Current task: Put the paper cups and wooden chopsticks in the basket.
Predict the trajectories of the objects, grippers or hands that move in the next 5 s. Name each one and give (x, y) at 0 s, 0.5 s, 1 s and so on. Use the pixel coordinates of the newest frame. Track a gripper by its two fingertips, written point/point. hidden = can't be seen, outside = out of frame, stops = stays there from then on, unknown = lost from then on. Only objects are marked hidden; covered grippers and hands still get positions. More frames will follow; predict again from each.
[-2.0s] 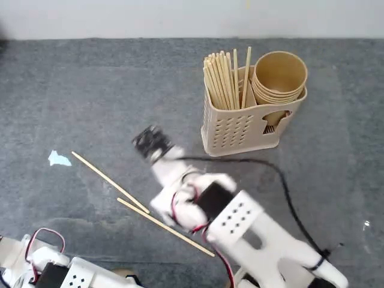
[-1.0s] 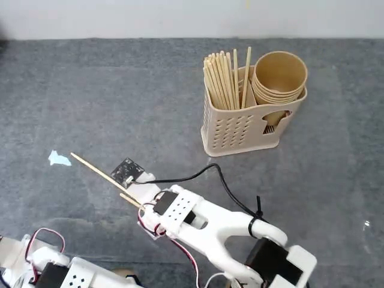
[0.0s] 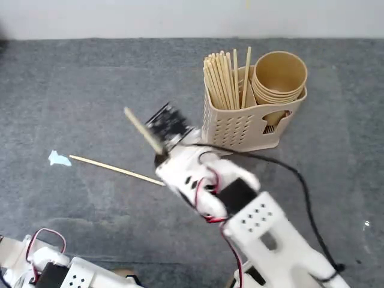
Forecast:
wooden chopstick: (166, 160) (205, 83) (228, 56) (225, 81) (223, 96) stops
wooden chopstick: (118, 170) (118, 170) (118, 170) (118, 170) (118, 170) (118, 170) (118, 170) (118, 170) (116, 179) (117, 181) (128, 166)
right gripper: (160, 155)/(166, 151) (193, 68)/(202, 64) (221, 43)/(230, 41) (212, 64)/(229, 59) (180, 95)/(207, 85) (133, 165)/(151, 148) (115, 178)/(129, 160) (110, 179)/(122, 163) (109, 182)/(116, 172) (110, 179)/(113, 175) (120, 162)/(124, 158)

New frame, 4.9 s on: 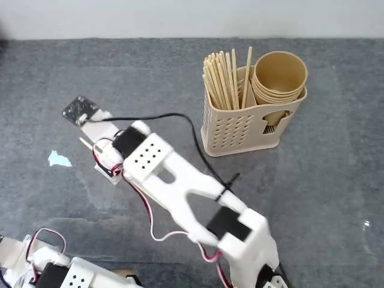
wooden chopstick: (122, 173) (154, 136) (211, 119) (235, 89) (235, 58) (237, 73) (227, 96) stops
left gripper: outside outside outside outside outside outside outside (33, 252)/(37, 248) (54, 234)/(59, 231) (90, 204)/(95, 202) (112, 188)/(117, 187)
right gripper: (113, 169)/(117, 165) (147, 132)/(152, 128) (204, 112)/(211, 110) (230, 85)/(238, 83) (232, 47)/(239, 46) (233, 65)/(241, 64) (237, 67)/(265, 59) (244, 106)/(255, 103) (249, 136)/(254, 136) (253, 161)/(258, 160) (257, 182)/(262, 181)

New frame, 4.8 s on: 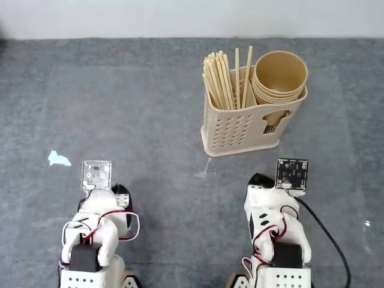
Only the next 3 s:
left gripper: (112, 185)/(117, 185) (112, 192)/(117, 191) (112, 198)/(117, 198) stops
right gripper: (256, 175)/(260, 175) (259, 191)/(264, 190) (263, 207)/(268, 206) (264, 210)/(269, 209) stops

